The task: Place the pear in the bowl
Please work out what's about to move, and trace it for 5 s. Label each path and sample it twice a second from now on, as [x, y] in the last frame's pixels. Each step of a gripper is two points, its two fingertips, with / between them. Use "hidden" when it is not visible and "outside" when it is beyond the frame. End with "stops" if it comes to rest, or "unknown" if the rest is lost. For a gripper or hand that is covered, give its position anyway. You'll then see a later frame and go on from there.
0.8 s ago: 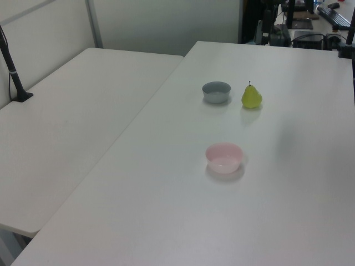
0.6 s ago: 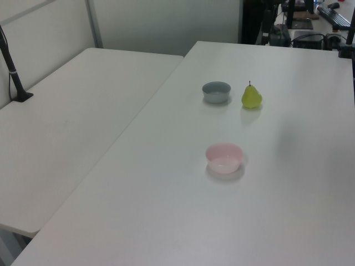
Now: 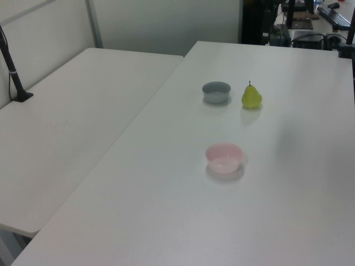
green pear: [252, 98] [252, 98] [252, 98] [252, 98] [252, 98] [252, 97] [251, 95] [253, 72] [261, 44] [256, 49] [243, 80]
gripper: [269, 34]/[264, 43] [268, 34]/[266, 44] [268, 39]/[270, 50] [258, 66]/[259, 78] [251, 83]/[250, 94] [253, 92]/[252, 102] [252, 91]/[251, 99] [254, 69]/[253, 76] [264, 40]/[263, 47] [260, 43]/[258, 50] [246, 75]/[244, 84]

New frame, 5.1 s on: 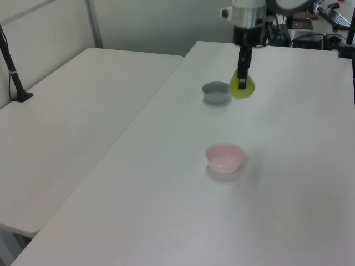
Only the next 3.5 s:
green pear: [241, 85] [226, 123] [222, 142] [222, 152] [227, 154] stops
gripper: [244, 80]/[241, 89] [227, 115]/[225, 126] [222, 138]/[221, 149] [224, 144]/[222, 156] [223, 139]/[221, 155] [234, 101]/[230, 116] [255, 49]/[246, 59] [272, 27]/[265, 36]

